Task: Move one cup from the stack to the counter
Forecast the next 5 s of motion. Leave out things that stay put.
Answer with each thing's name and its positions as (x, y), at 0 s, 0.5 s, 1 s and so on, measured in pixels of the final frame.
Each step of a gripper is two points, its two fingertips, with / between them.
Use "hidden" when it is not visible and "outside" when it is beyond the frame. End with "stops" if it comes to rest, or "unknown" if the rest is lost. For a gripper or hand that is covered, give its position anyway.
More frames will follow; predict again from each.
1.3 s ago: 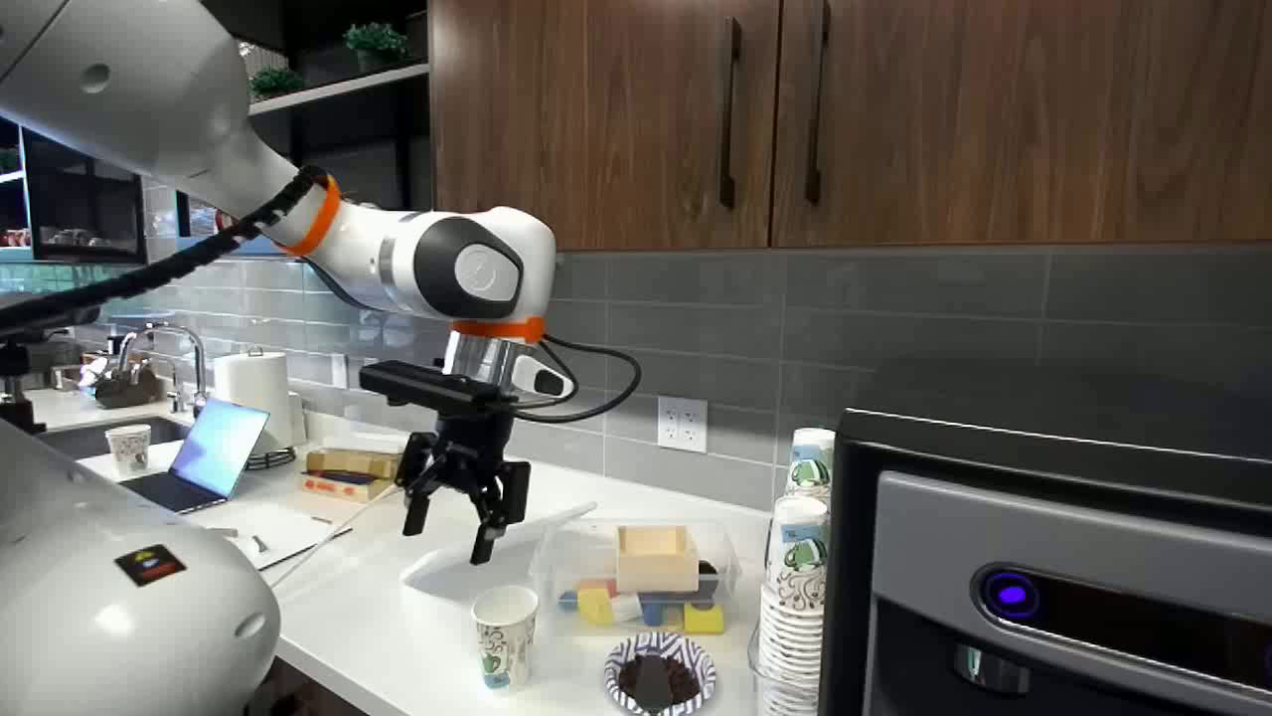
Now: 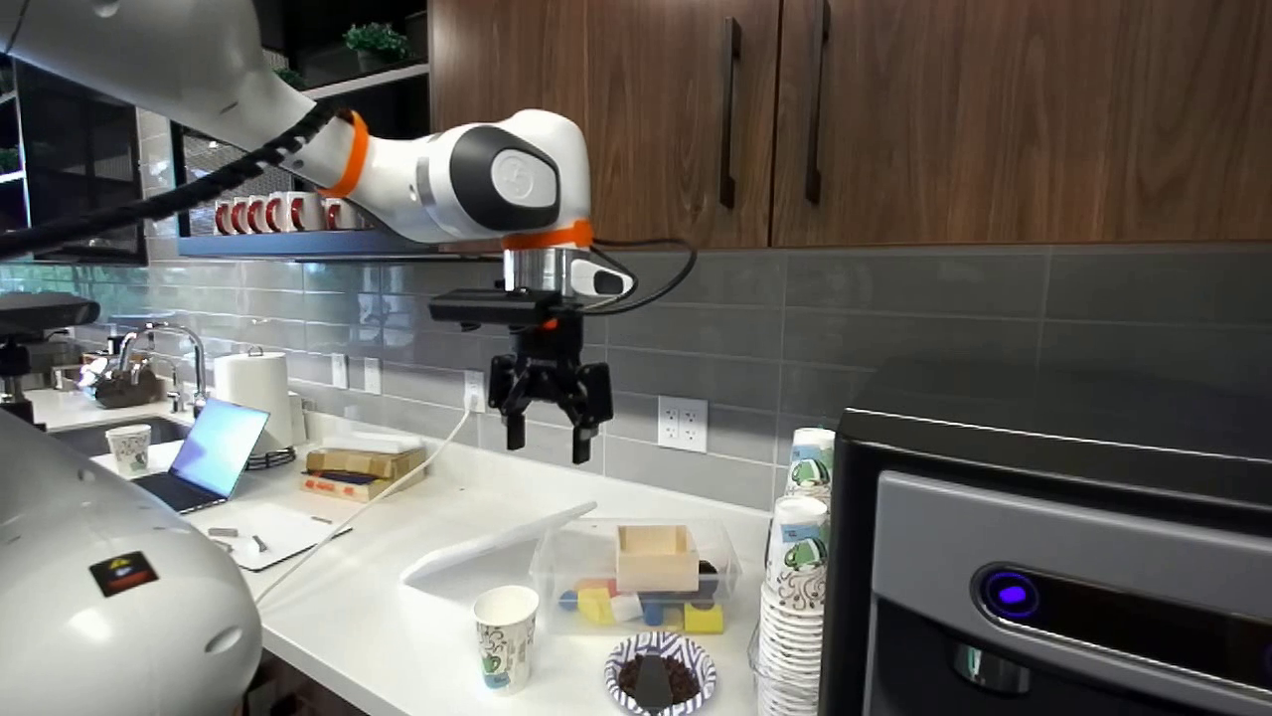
patterned paper cup: (797, 553) (797, 553) (797, 553) (797, 553) (797, 553) (797, 553) (796, 552) (795, 550) (797, 543) (798, 520) (791, 495)
gripper: (580, 463)/(519, 452) (681, 416)/(619, 410) (755, 431)/(692, 427) (793, 460)/(729, 454) (813, 485)/(747, 477) (807, 502)/(742, 491) (797, 506)/(755, 499) (785, 503)/(780, 503) (785, 502)/(782, 501) (784, 472)/(782, 472) (771, 447)/(769, 447)

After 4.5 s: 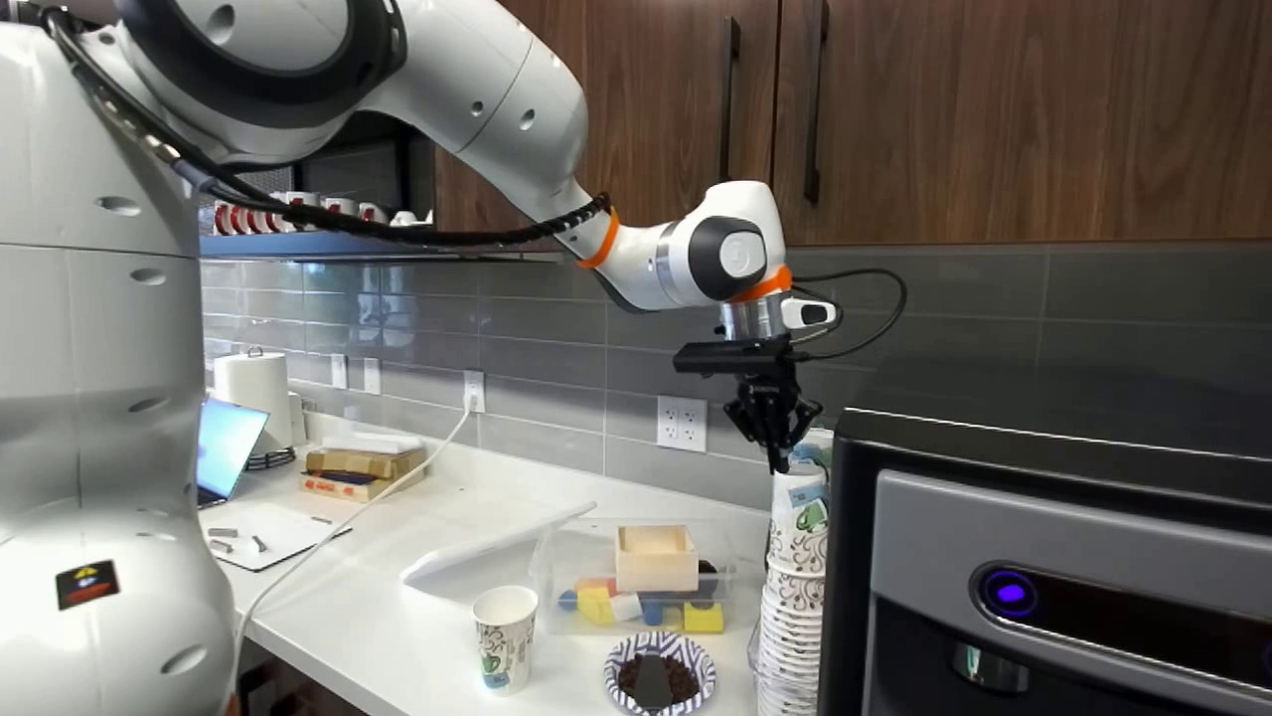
patterned paper cup: (799, 521) (792, 497) (748, 465) (708, 450) (714, 524) (721, 597) (747, 660) (752, 688) (752, 701) stops
gripper: (783, 474)/(782, 474) (774, 448)/(772, 447) (726, 416)/(724, 416) (683, 401)/(681, 401) (665, 475)/(663, 475) (710, 536)/(709, 535) (734, 605)/(733, 603) (749, 646)/(748, 644) (745, 672)/(744, 670) (760, 692)/(737, 662) (761, 676)/(723, 632)

